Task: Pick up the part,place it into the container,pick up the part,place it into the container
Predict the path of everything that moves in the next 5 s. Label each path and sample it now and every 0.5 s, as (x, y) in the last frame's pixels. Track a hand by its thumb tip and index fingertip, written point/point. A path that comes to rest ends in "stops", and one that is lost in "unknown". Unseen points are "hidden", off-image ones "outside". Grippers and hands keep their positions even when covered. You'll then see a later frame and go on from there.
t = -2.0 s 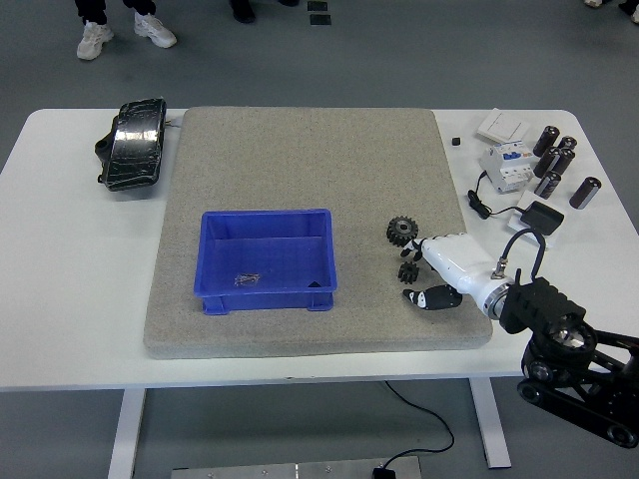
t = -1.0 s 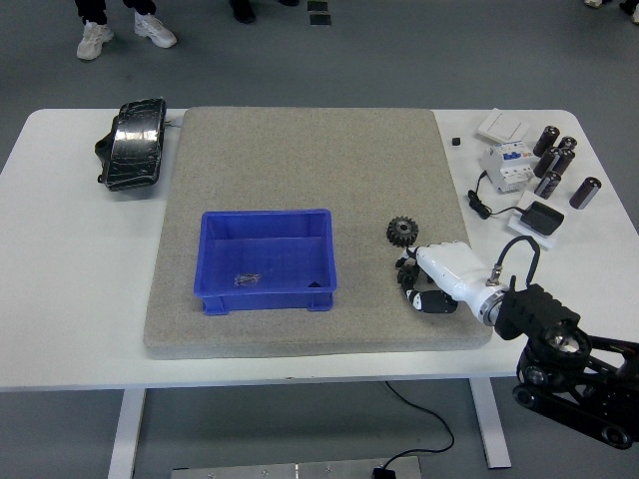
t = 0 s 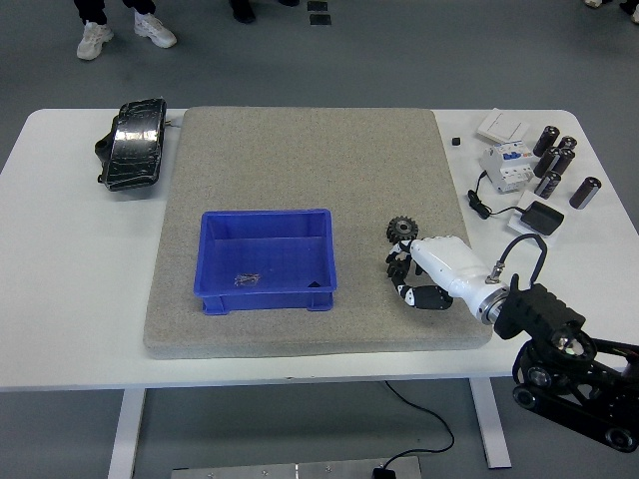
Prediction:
small black gear: (397, 268) (347, 223) (308, 230) (298, 260) (304, 253) stops
large black gear: (401, 231) (401, 231) hidden (401, 231) (401, 231) (401, 231) (401, 231) (401, 231) (401, 233) (399, 232) (387, 220)
white and black robot hand: (394, 278)/(387, 260) (344, 232)/(336, 212) (306, 240)/(294, 216) (300, 270)/(284, 235) (346, 210)/(342, 176) (385, 219)/(386, 184) (390, 242)/(389, 202) (397, 250)/(396, 211) (395, 250)/(396, 215) (393, 245)/(394, 214) (381, 234)/(380, 202)

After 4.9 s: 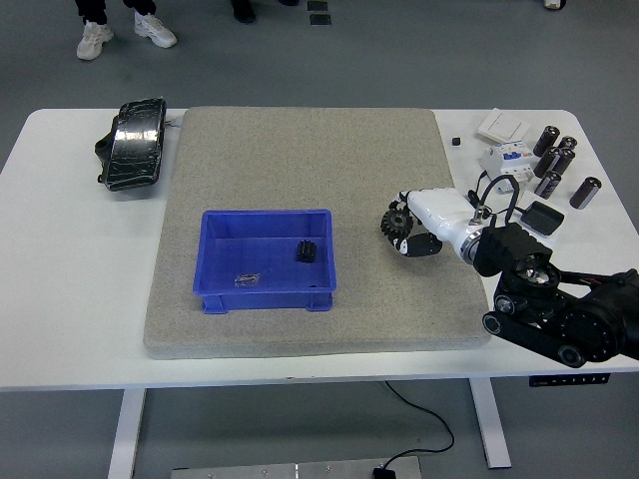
large black gear: (396, 224) (348, 208) (309, 232) (294, 254) (269, 267) (243, 271) stops
white and black robot hand: (390, 237)/(390, 206) (343, 223)/(340, 188) (306, 252)/(296, 213) (296, 260)/(282, 219) (311, 235)/(305, 194) (350, 197)/(352, 165) (416, 173)/(415, 153) (468, 181)/(446, 153) (473, 180)/(450, 151) (482, 162)/(455, 134) (494, 144)/(471, 117)

